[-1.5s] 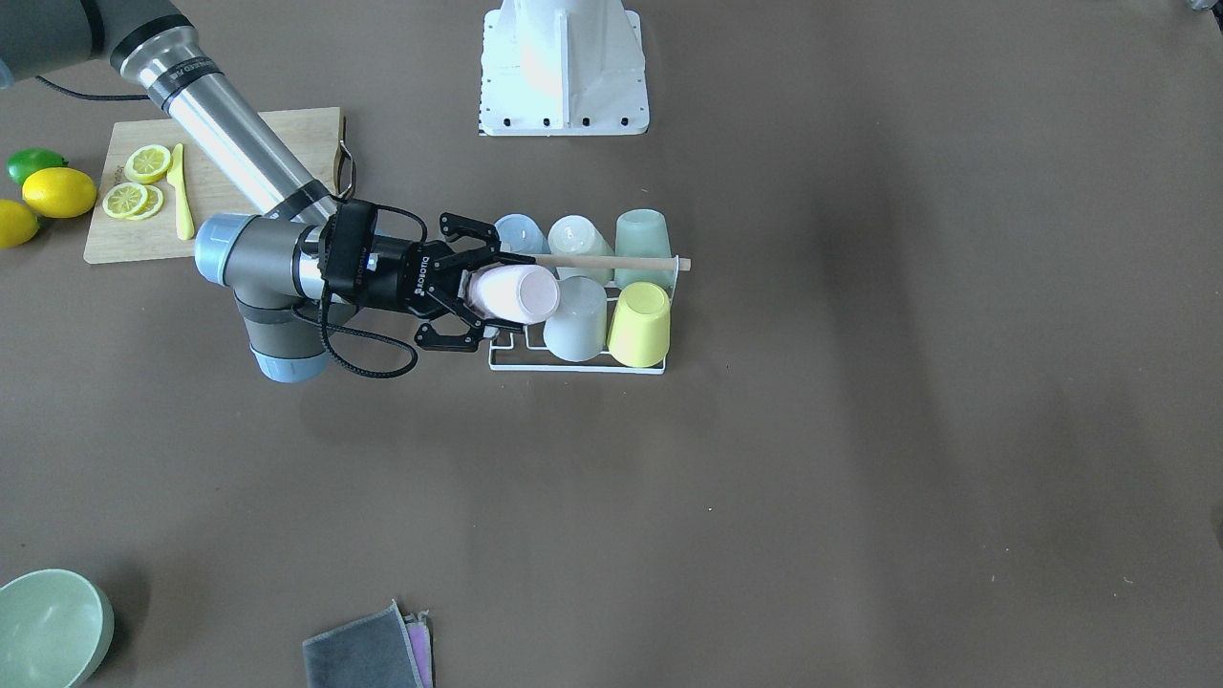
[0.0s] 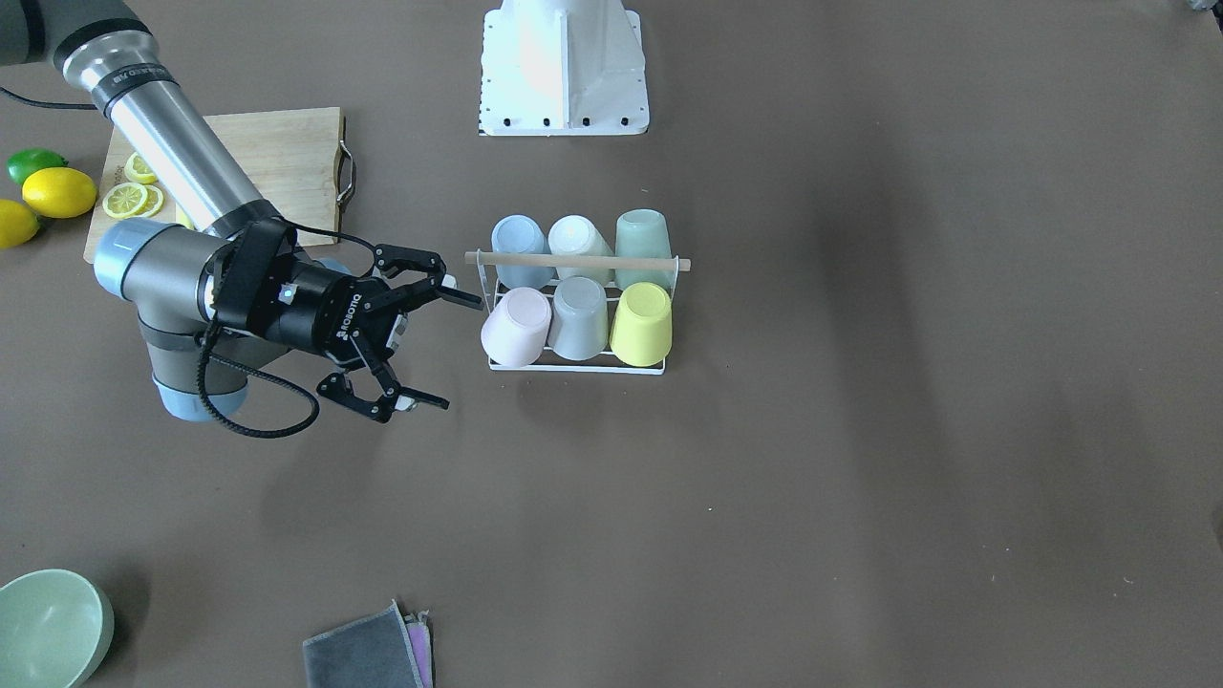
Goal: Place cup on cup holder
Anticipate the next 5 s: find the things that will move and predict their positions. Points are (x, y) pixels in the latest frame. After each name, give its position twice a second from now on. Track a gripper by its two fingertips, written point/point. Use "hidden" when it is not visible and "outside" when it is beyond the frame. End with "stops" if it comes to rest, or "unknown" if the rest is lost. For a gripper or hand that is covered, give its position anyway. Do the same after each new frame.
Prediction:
robot's right gripper: (485, 310)/(451, 402) (419, 458)/(346, 553) (355, 543)/(262, 607) (293, 485)/(194, 521) (37, 438)/outside outside outside outside stops

